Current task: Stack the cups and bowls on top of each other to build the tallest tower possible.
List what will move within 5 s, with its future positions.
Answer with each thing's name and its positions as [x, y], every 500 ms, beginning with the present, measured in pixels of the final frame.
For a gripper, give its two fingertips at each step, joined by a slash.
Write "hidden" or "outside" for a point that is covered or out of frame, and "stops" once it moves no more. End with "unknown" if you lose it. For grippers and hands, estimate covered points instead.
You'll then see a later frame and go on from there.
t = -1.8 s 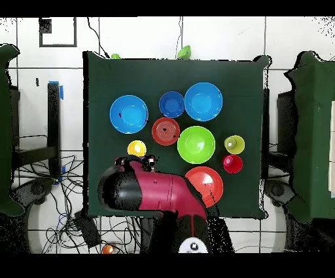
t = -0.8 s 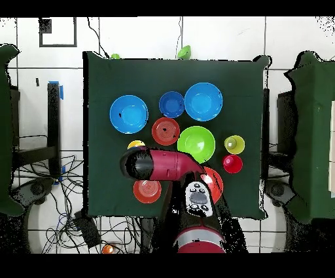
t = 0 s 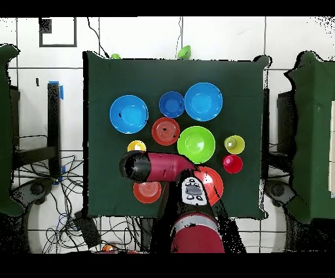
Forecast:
gripper: [142, 159]/[152, 158] [141, 158]/[151, 157] [140, 160]/[150, 159] [139, 158]/[149, 157] [137, 160]/[148, 158] [136, 157]/[147, 156] [137, 151]/[148, 150] [138, 146]/[148, 145] [139, 145]/[149, 143] [140, 150]/[150, 148] [140, 154]/[150, 153]

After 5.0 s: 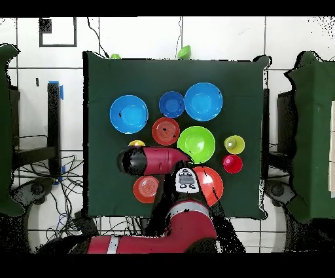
gripper: [140, 154]/[150, 153] [140, 154]/[150, 152] [144, 149]/[145, 149] [144, 148]/[144, 148] [146, 147]/[146, 147] [148, 152]/[148, 152] [147, 153]/[147, 153] [140, 147]/[140, 147] [133, 143]/[133, 143] [128, 129]/[128, 129] [122, 116]/[122, 116]

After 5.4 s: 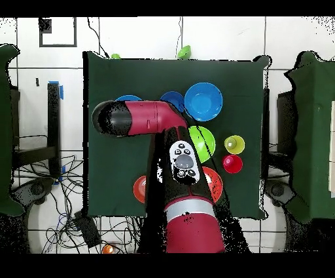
yellow cup: hidden hidden hidden [136, 115] [134, 120] [132, 124] [132, 125] [130, 126] [127, 127] [125, 128] [127, 125]
gripper: [127, 111]/[127, 111] [139, 111]/[139, 111] [147, 108]/[147, 108] [145, 111]/[145, 111] [141, 117]/[141, 117] [141, 121]/[141, 121] [141, 122]/[141, 122] [138, 122]/[138, 122] [134, 125]/[134, 125] [134, 124]/[134, 124] [136, 121]/[136, 121]

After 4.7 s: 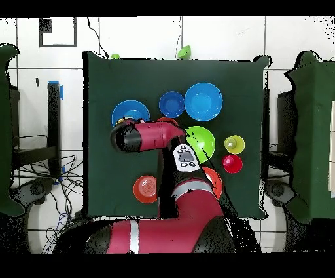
yellow cup: [126, 127] [129, 123] [132, 117] stops
gripper: [134, 123]/[134, 123] [137, 120]/[137, 120] [134, 119]/[144, 117] [135, 119]/[144, 117] [134, 120]/[144, 118] [135, 120]/[146, 118] [147, 120]/[159, 119] [162, 132]/[173, 131] [163, 140]/[173, 138] [158, 141]/[168, 139] [157, 143]/[167, 141]

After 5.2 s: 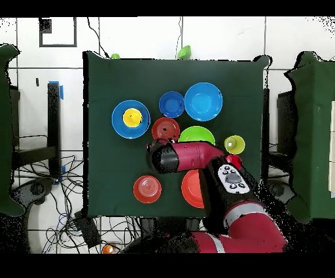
gripper: [157, 144]/[167, 142] [158, 146]/[167, 143] [156, 142]/[165, 139] [156, 141]/[166, 138] [157, 140]/[166, 137] [156, 143]/[165, 139] [154, 145]/[163, 141] [153, 146]/[162, 142] [157, 141]/[157, 141] [156, 138]/[156, 138] [147, 138]/[147, 138]

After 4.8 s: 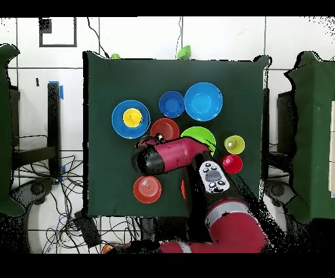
small red bowl: [165, 132] [154, 135] [149, 139] [145, 137] [139, 129] [138, 119] [144, 109] [145, 106] [142, 110] [137, 115] [133, 117]
gripper: [152, 137]/[152, 137] [139, 140]/[139, 140] [138, 146]/[138, 146] [133, 145]/[133, 145] [125, 133]/[125, 133] [125, 123]/[125, 123] [130, 113]/[130, 113] [132, 108]/[132, 108] [130, 113]/[130, 113] [126, 119]/[126, 119] [121, 121]/[121, 121]

